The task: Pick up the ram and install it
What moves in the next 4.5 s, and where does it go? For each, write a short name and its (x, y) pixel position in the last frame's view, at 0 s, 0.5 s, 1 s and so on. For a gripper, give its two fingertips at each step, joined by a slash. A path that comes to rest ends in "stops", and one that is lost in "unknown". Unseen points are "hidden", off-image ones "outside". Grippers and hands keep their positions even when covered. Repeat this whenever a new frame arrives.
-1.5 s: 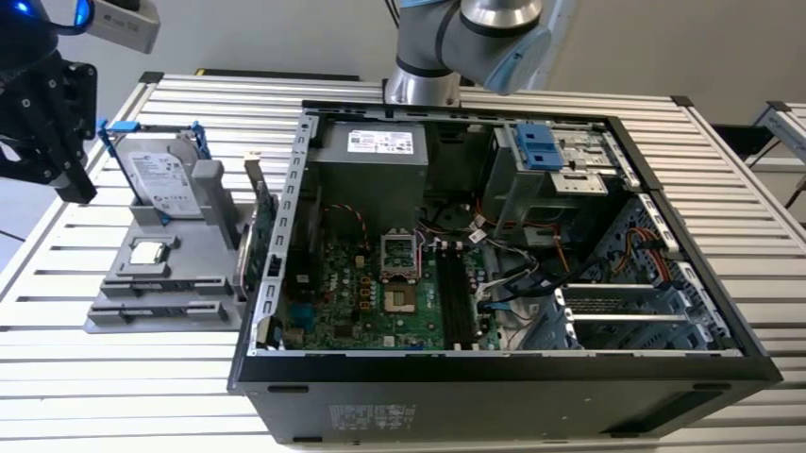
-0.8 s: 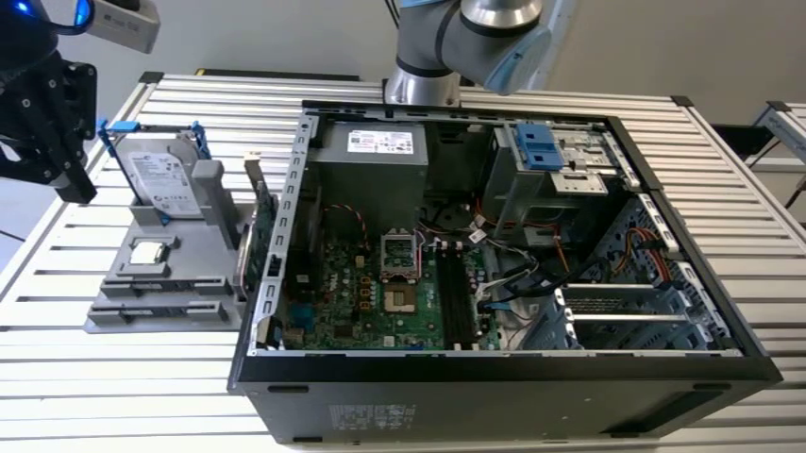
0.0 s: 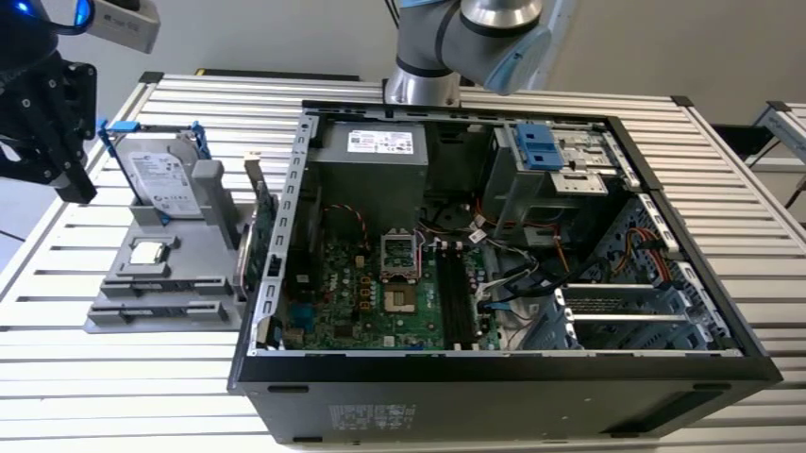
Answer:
gripper: (80, 196)/(80, 196) (79, 196)/(79, 196) (79, 196)/(79, 196) (80, 196)/(80, 196) (80, 196)/(80, 196) (80, 196)/(80, 196) (80, 196)/(80, 196) (98, 152)/(42, 224) stops

